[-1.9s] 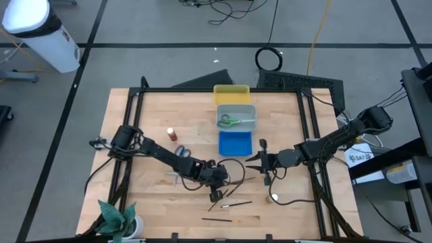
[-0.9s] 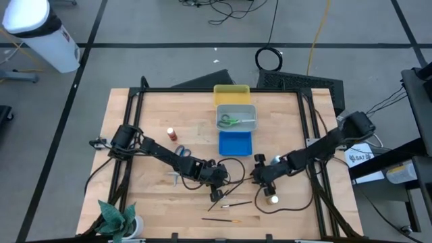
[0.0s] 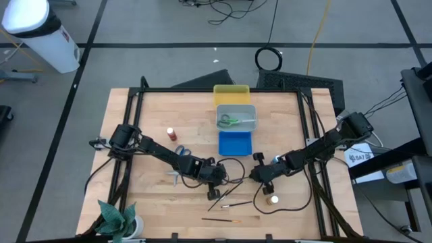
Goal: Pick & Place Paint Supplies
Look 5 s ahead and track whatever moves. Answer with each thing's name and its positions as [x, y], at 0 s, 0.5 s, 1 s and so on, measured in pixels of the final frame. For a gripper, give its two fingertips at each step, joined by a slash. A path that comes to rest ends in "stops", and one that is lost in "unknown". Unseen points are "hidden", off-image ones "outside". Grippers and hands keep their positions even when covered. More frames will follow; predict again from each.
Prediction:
thin black paintbrush: [236, 180] [237, 173] [237, 140] [237, 96] [234, 100] [234, 104] stops
robot's left gripper: [222, 181]/[222, 182] [226, 167]/[226, 167] [230, 134]/[230, 134] [228, 106]/[228, 107] [225, 101]/[225, 102] [222, 107]/[222, 108] [219, 159]/[218, 168] [229, 184]/[228, 193] [228, 185]/[228, 190] [233, 188]/[233, 189] [229, 202]/[229, 202]
robot's right gripper: [249, 177]/[249, 177] [240, 176]/[240, 176] [242, 139]/[242, 139] [247, 99]/[247, 99] [242, 96]/[242, 95] [237, 102]/[239, 96] [238, 152]/[237, 144] [246, 179]/[243, 172] [246, 178]/[243, 171] [244, 176]/[242, 169] [247, 186]/[245, 181]

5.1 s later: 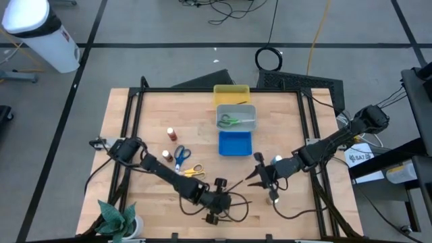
long paintbrush with gold ferrule: [219, 199] [219, 197] [219, 196] [219, 196] [219, 196] [218, 196] [218, 196] [218, 196] [218, 196] [216, 194] [207, 184]
robot's left gripper: [229, 204]/[229, 204] [226, 203]/[226, 203] [223, 206]/[223, 206] [223, 208]/[223, 208] [223, 208]/[223, 208] [224, 202]/[223, 202] [222, 201]/[222, 201] [221, 202]/[221, 202] [223, 199]/[223, 200] [222, 198]/[222, 198] [219, 196]/[219, 197]

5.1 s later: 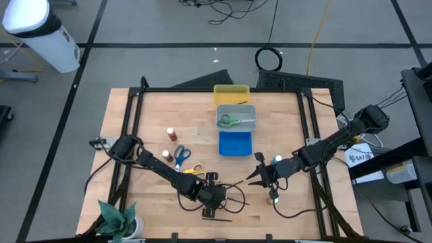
short paintbrush with silver ferrule: [235, 200] [237, 201] [237, 201] [237, 199] [237, 198] [236, 193] [228, 155] [232, 101] stops
robot's left gripper: [219, 196]/[219, 197] [218, 197]/[218, 198] [219, 197]/[219, 197] [219, 196]/[219, 197] [220, 197]/[220, 197] [222, 195]/[222, 196] [217, 169]/[217, 170] [217, 165]/[217, 166] [218, 154]/[218, 155] [217, 148]/[217, 150] [196, 164]/[197, 170]
robot's right gripper: [247, 184]/[246, 180] [247, 190]/[245, 185] [245, 206]/[242, 194] [248, 209]/[246, 201] [246, 201]/[246, 200] [242, 192]/[242, 192] [237, 154]/[237, 154] [237, 105]/[237, 105] [236, 99]/[238, 96] [233, 119]/[234, 111] [241, 154]/[239, 145]

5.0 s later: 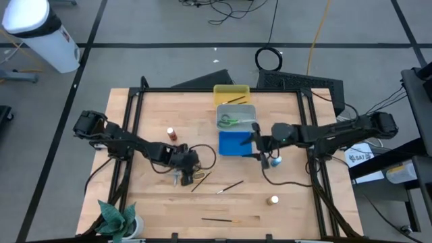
yellow scissors: [189, 173] [183, 173] [181, 173] [180, 173] [181, 173] [181, 173] [181, 173] [180, 174] [178, 177] [177, 178] [177, 180]
robot's left gripper: [196, 164]/[197, 170] [182, 169]/[183, 176] [174, 165]/[174, 172] [173, 167]/[174, 174] [176, 171]/[176, 178] [175, 169]/[175, 177] [174, 169]/[175, 176] [174, 169]/[175, 176] [191, 180]/[191, 187] [183, 178]/[182, 185] [182, 180]/[182, 185]

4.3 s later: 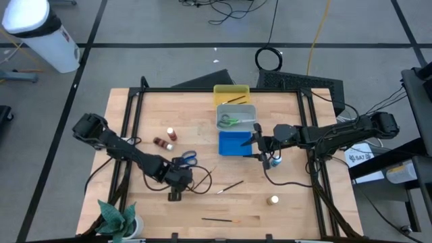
long paintbrush with gold ferrule: [204, 180] [206, 180] [208, 181] [211, 181] [213, 181] [213, 181] [213, 181] [213, 181] [222, 181] [230, 181] [234, 181]
yellow scissors: [177, 178] [177, 180] [177, 182] [177, 183] [175, 183] [175, 181] [178, 176] [188, 178] [198, 180] [208, 182] [213, 183]
robot's left gripper: [186, 178]/[185, 186] [183, 179]/[182, 187] [186, 185]/[186, 185] [193, 181]/[193, 181] [162, 176]/[163, 181] [160, 179]/[161, 182] [162, 178]/[162, 179] [173, 178]/[173, 179] [189, 183]/[189, 183] stops
robot's right gripper: [242, 155]/[240, 146] [242, 155]/[240, 146] [242, 155]/[240, 146] [242, 155]/[240, 146] [242, 155]/[240, 146] [240, 157]/[239, 148] [220, 174]/[217, 165] [210, 178]/[207, 170] [215, 178]/[212, 170] [222, 185]/[219, 177] [227, 181]/[225, 176]

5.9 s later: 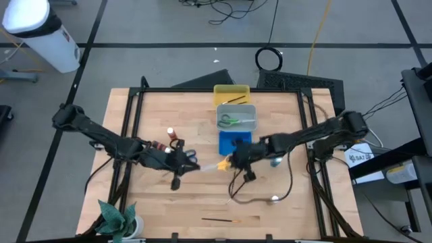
yellow scissors: [220, 165] [227, 116] [231, 117] [235, 119] stops
brown paint bottle: [161, 147] hidden hidden hidden hidden [162, 146] [162, 146] hidden hidden hidden [207, 156]
robot's left gripper: [201, 168]/[201, 170] [202, 149]/[202, 151] [198, 140]/[198, 141] [198, 139]/[199, 140] [199, 139]/[199, 141] [175, 143]/[176, 145] [153, 144]/[157, 154] [155, 144]/[158, 154] [159, 152]/[161, 161] [172, 159]/[173, 163] [212, 155]/[212, 161]
robot's right gripper: [230, 165]/[229, 162] [236, 120]/[236, 117] [254, 119]/[254, 116] [250, 121]/[250, 118] [244, 122]/[245, 111] [245, 128]/[246, 116] [242, 132]/[242, 120] [241, 135]/[241, 123] [241, 136]/[240, 124] [241, 141]/[240, 129] [234, 155]/[233, 142]

